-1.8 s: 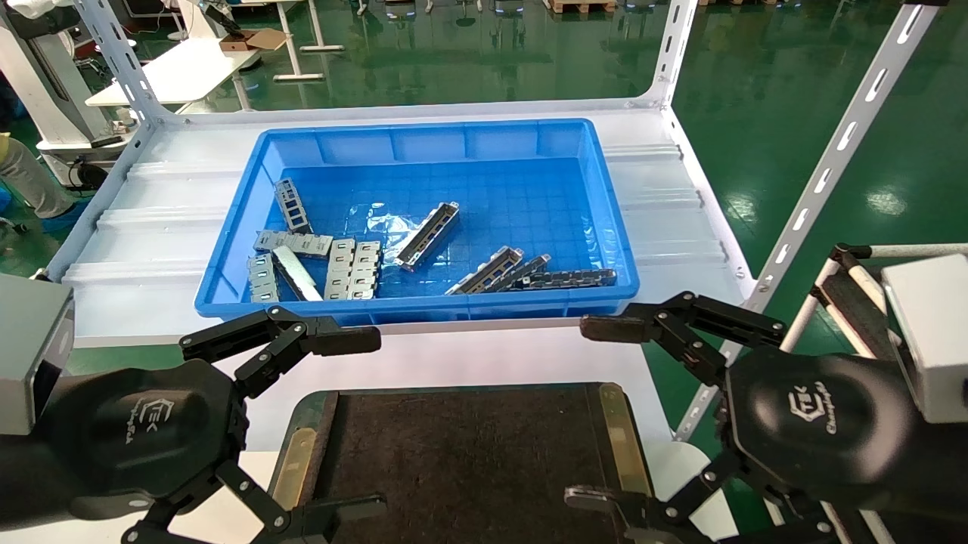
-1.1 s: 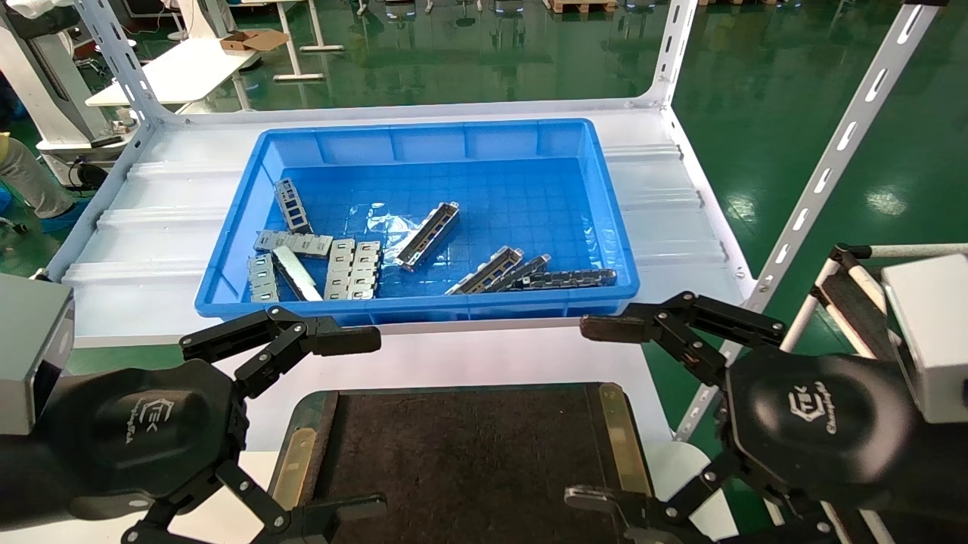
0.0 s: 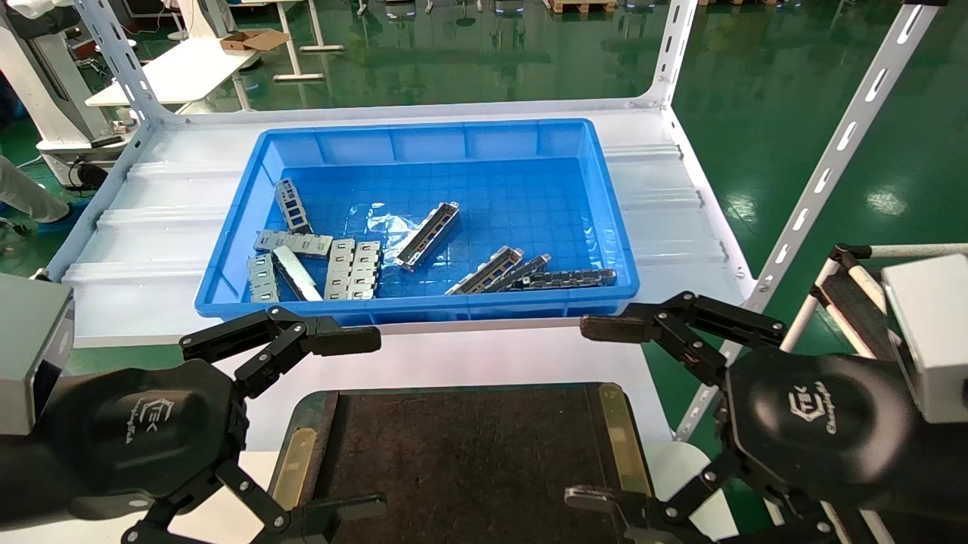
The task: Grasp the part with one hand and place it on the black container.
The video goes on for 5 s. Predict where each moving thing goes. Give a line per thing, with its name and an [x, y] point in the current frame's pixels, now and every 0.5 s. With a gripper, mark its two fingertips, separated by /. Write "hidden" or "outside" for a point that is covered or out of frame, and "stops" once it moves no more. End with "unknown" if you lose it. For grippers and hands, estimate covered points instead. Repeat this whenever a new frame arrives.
slotted metal part: [428, 236] [428, 236] [428, 236] [428, 236] [428, 236] [428, 236] [428, 236] [428, 236] [428, 237] [435, 213] [470, 213]
robot's left gripper: [369, 482]/[367, 352] [377, 446]/[369, 325] [405, 324]/[378, 243] [431, 245]/[394, 189] [437, 209]/[397, 167] [442, 224]/[402, 187] [441, 234]/[402, 202] [443, 239]/[411, 215] [435, 235]/[418, 223] [440, 212]/[430, 204] [467, 202]/[458, 191]
robot's right gripper: [630, 482]/[631, 350] [630, 482]/[631, 350] [630, 482]/[631, 350] [630, 482]/[631, 349] [630, 482]/[631, 349] [630, 482]/[631, 349] [629, 480]/[630, 350] [619, 465]/[622, 359] [606, 433]/[608, 382] [604, 413]/[604, 400] [603, 409]/[604, 403]

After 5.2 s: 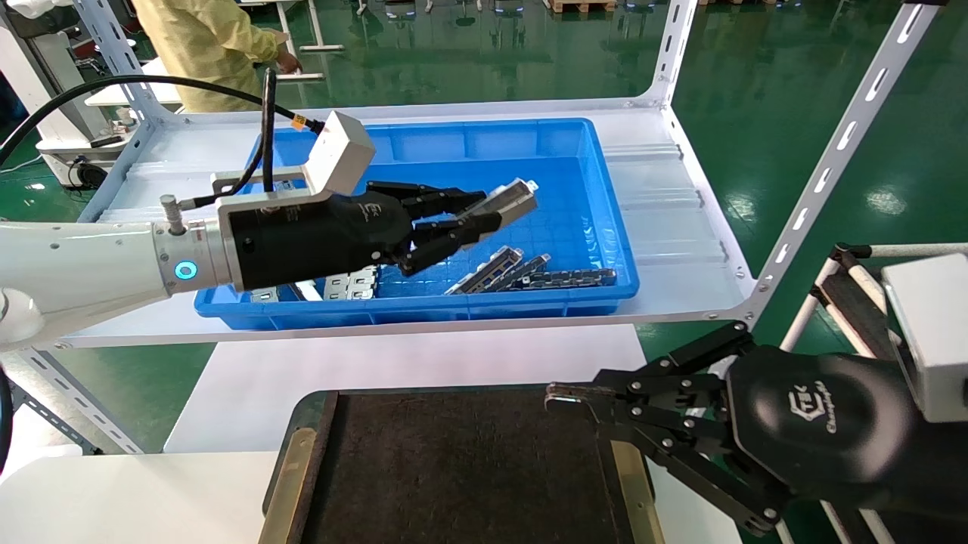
slotted metal part: [487, 216] [526, 357] [525, 478] [513, 455] [498, 440] [495, 437] [485, 436] [482, 438] stops
robot's left gripper: [484, 219]/[475, 207] [517, 358]/[510, 342] [524, 469]/[515, 455] [515, 455]/[504, 449] [501, 433]/[490, 431] [497, 430]/[486, 429] [487, 428]/[476, 428] [479, 430]/[468, 431] [479, 437]/[468, 438] [484, 440]/[469, 441] [494, 432]/[464, 433]
robot's right gripper: [603, 409]/[604, 403] [603, 409]/[604, 403] [603, 409]/[604, 403] [603, 409]/[604, 403] [603, 409]/[604, 403] [603, 409]/[604, 403] [603, 409]/[604, 403] [603, 409]/[604, 403] [603, 410]/[604, 403] [604, 420]/[605, 393] [612, 450]/[615, 369]

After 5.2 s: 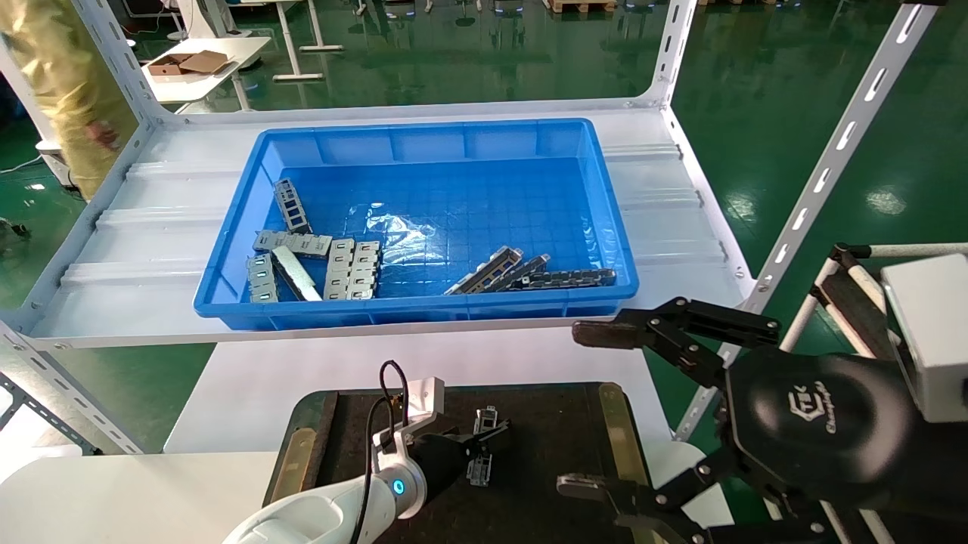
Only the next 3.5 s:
robot's left gripper: [496, 424]/[459, 424] [488, 400]/[444, 396] [484, 412]/[439, 403] [486, 434]/[440, 422] [493, 457]/[447, 440] [492, 468]/[446, 446] [495, 477]/[450, 451] [496, 478]/[453, 445]
robot's right gripper: [618, 462]/[620, 361] [629, 479]/[630, 351] stops

